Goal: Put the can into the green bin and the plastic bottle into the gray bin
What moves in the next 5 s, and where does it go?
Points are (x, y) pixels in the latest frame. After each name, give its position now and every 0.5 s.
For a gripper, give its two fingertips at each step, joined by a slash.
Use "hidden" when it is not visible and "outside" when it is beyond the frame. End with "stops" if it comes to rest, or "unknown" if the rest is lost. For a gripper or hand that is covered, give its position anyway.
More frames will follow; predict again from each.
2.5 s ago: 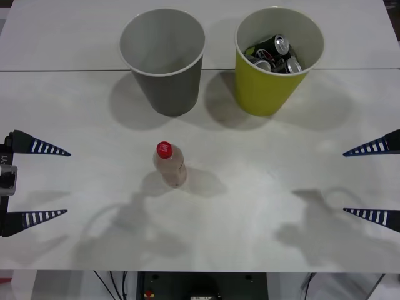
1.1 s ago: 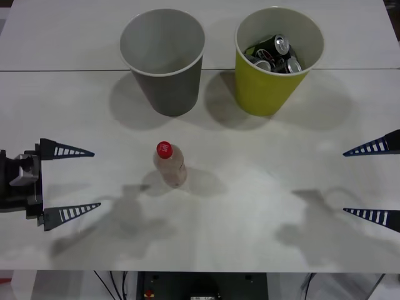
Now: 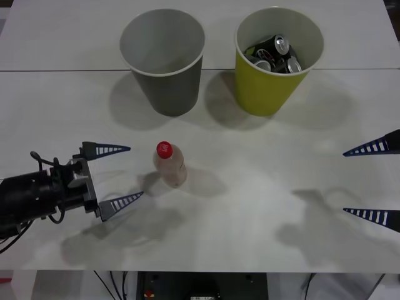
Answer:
plastic bottle with red cap: (171, 165) (171, 165) (171, 165) (171, 165) (171, 164) (180, 162) (180, 158) (161, 150) (123, 137) (83, 121) (85, 77)
robot's left gripper: (143, 191)/(130, 151) (163, 187)/(150, 148) (181, 183)/(166, 146) (191, 180)/(177, 142) (199, 176)/(186, 140) (195, 164)/(192, 154) (193, 163)/(190, 154) (176, 154)/(173, 145) (138, 144)/(135, 136) (100, 131)/(96, 122) (100, 88)/(96, 80)

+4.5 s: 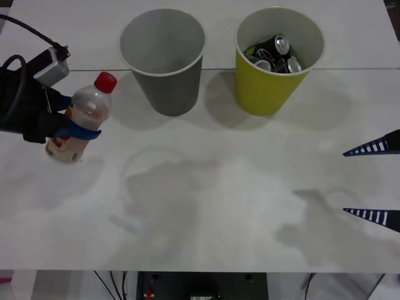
plastic bottle with red cap: (80, 120) (86, 74) (108, 25) (130, 13) (153, 8) (161, 70) (164, 73) stops
robot's left gripper: (98, 129)/(95, 120) (101, 85)/(97, 77) (122, 28)/(116, 21) (155, 0)/outside (168, 5)/outside (165, 15)/outside (118, 43)/(98, 16) (82, 96)/(69, 58) (75, 135)/(69, 89) (72, 166)/(69, 116) (76, 188)/(75, 136)

